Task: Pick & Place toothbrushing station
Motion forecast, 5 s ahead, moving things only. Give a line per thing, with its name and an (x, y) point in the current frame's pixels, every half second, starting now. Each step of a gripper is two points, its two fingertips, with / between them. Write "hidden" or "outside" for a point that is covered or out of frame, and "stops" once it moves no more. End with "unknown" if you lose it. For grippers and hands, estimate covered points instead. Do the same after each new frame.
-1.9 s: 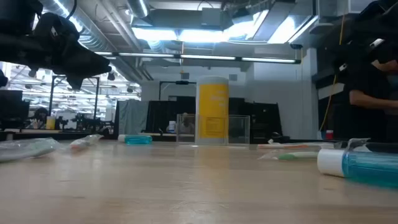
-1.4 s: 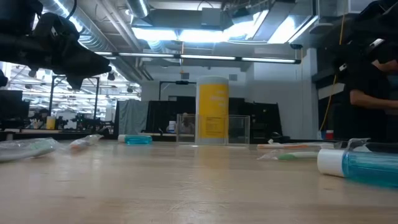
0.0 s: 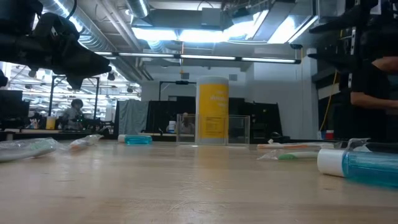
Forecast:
robot's left gripper: (111, 70)/(109, 64) (114, 60)/(114, 54) (107, 15)/(103, 5) (113, 23)/(116, 18) (64, 86)/(72, 87) (60, 112)/(88, 113) (83, 136)/(105, 136) (96, 119)/(114, 118) (131, 102)/(137, 98) (114, 111)/(110, 115) (134, 112)/(127, 115)
robot's right gripper: (309, 30)/(308, 54) (291, 38)/(291, 59) outside outside outside outside outside outside outside outside outside

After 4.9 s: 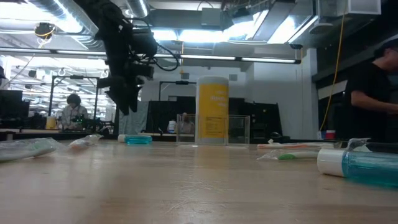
small blue mouthwash bottle with white cap: (135, 139) (135, 139) (134, 139) (128, 139) (125, 139) (125, 139) (125, 139) (125, 139) (125, 139) (135, 125) (163, 46)
robot's left gripper: (134, 111)/(127, 113) (128, 127)/(119, 130) (124, 136)/(119, 137) (113, 130)/(112, 130) (114, 116)/(114, 116) (112, 128)/(110, 127) (107, 139)/(101, 140) (109, 143)/(106, 144) (112, 143)/(110, 144) (115, 136)/(116, 134) (157, 49)/(156, 41)

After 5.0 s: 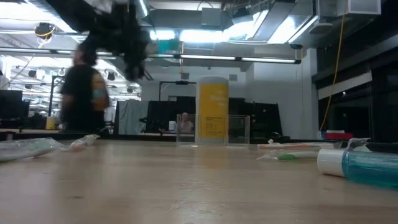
robot's left gripper: (157, 49)/(156, 41) outside outside outside outside outside outside outside outside outside outside

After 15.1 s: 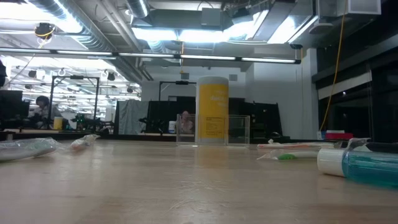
small blue mouthwash bottle with white cap: hidden hidden hidden hidden hidden (195, 40) (203, 81) (212, 93) (210, 92) (208, 103) (207, 114)
robot's left gripper: outside outside outside outside outside (196, 31)/(197, 27) (215, 66)/(216, 64) (217, 77)/(218, 75) (213, 76)/(214, 74) (211, 86)/(212, 85) (212, 100)/(214, 99)

